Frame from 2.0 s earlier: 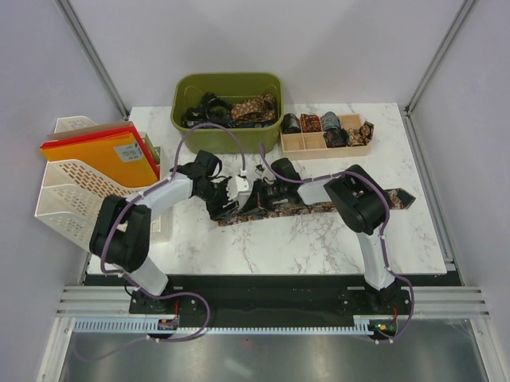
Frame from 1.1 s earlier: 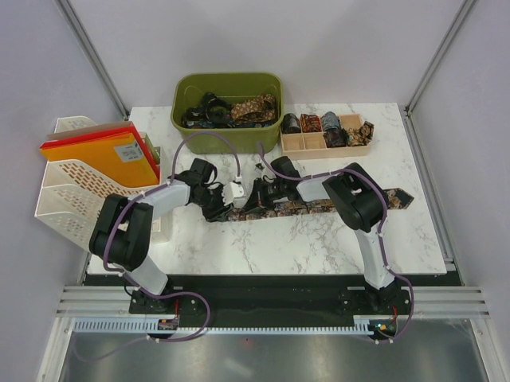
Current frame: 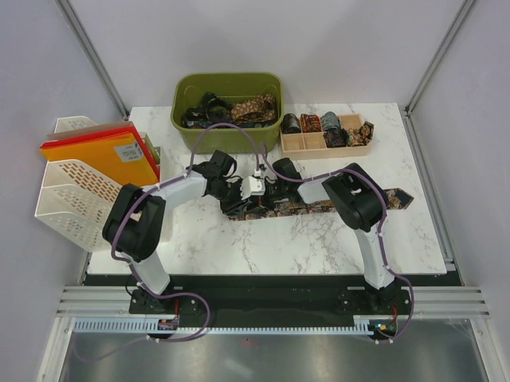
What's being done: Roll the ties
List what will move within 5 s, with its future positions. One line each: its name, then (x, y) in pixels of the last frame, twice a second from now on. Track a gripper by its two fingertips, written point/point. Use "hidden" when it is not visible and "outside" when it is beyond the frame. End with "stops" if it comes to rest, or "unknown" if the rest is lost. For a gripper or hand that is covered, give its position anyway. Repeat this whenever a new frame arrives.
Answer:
robot's left gripper: (242, 208)/(243, 215) (243, 210)/(243, 215) (243, 210)/(243, 215) (243, 210)/(243, 215) (242, 210)/(243, 215) (235, 204)/(237, 219) (234, 201)/(236, 218) (238, 206)/(239, 215) (254, 205)/(254, 213) stops
robot's right gripper: (242, 213)/(242, 213) (249, 208)/(250, 209) (247, 200)/(252, 203) (245, 205)/(250, 209) (246, 210)/(247, 210) (253, 213)/(253, 213) (253, 213)/(253, 213) (253, 213)/(253, 213) (252, 214)/(252, 214) (252, 213)/(252, 214) (259, 207)/(263, 210)

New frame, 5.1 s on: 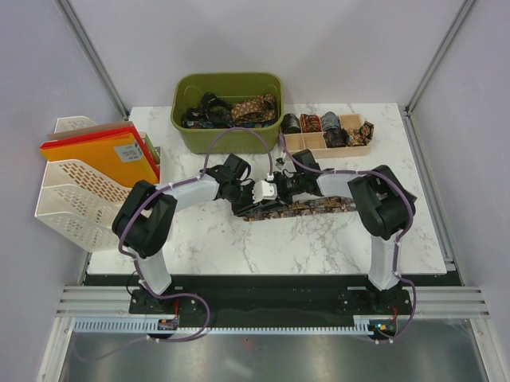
robot's left gripper: (252, 209)/(253, 216) (252, 207)/(253, 217) (240, 200)/(245, 214) (227, 196)/(240, 210) (230, 183)/(234, 206) (246, 196)/(244, 218) (246, 202)/(245, 211) (246, 202)/(245, 211) (236, 192)/(235, 210) (243, 199)/(242, 209) (251, 199)/(250, 206)
robot's right gripper: (258, 206)/(262, 209) (256, 212)/(257, 212) (260, 212)/(260, 212) (255, 210)/(255, 210) stops

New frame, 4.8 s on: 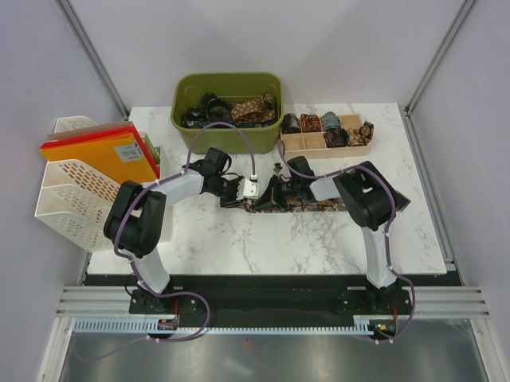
robot's left gripper: (246, 200)/(245, 207) (255, 197)/(254, 205) (251, 204)/(250, 211) (251, 205)/(251, 212) (251, 206)/(251, 213) (253, 203)/(254, 209) (254, 203)/(254, 209) (259, 201)/(260, 211) (261, 203)/(261, 209) (249, 206)/(249, 212) (251, 206)/(251, 212)

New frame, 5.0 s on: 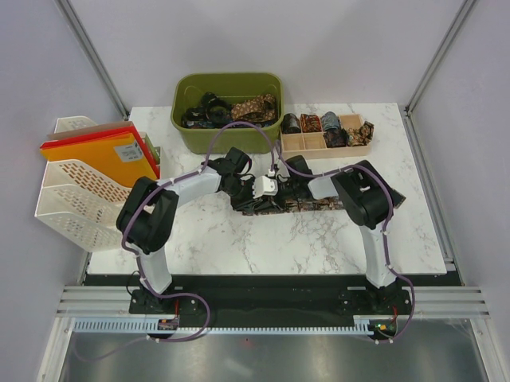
robot's left gripper: (251, 206)/(251, 212) (252, 207)/(252, 212) (252, 207)/(252, 212) (252, 207)/(252, 212) (251, 206)/(252, 212) (240, 197)/(240, 212) (244, 200)/(244, 216) (244, 200)/(244, 214) (250, 201)/(250, 209) (258, 200)/(258, 211) (260, 202)/(261, 210)

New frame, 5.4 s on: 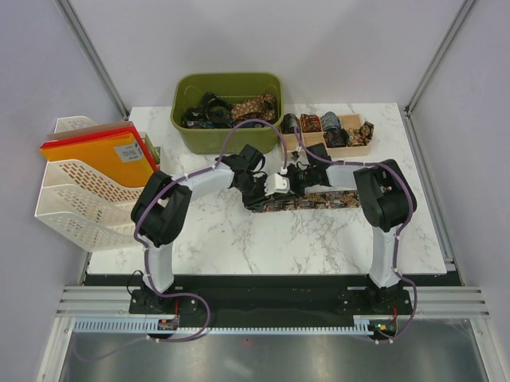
robot's left gripper: (261, 203)/(262, 211) (260, 202)/(261, 209) (259, 202)/(259, 209) (258, 202)/(258, 210) (258, 202)/(258, 209) (255, 201)/(255, 208) (254, 203)/(255, 210) (254, 203)/(255, 210) (255, 203)/(255, 210) (254, 203)/(255, 210) (251, 196)/(252, 212)
robot's right gripper: (272, 198)/(273, 199) (273, 198)/(274, 199) (274, 195)/(277, 196) (267, 189)/(270, 189) (267, 198)/(267, 198) (267, 199)/(268, 199) (267, 199)/(270, 200) (265, 192)/(269, 194) (257, 201)/(262, 203) (258, 204)/(258, 204) (263, 205)/(263, 205)

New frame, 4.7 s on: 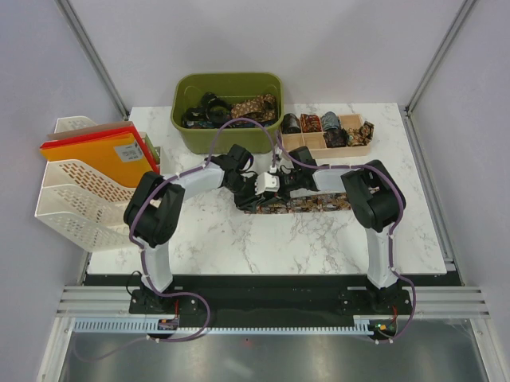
robot's left gripper: (254, 202)/(255, 211) (246, 192)/(247, 210) (250, 198)/(250, 216) (251, 195)/(251, 217) (251, 193)/(252, 216) (253, 196)/(252, 216) (253, 202)/(252, 213) (252, 203)/(252, 212) (253, 199)/(252, 218) (259, 197)/(258, 212) (258, 204)/(258, 207)

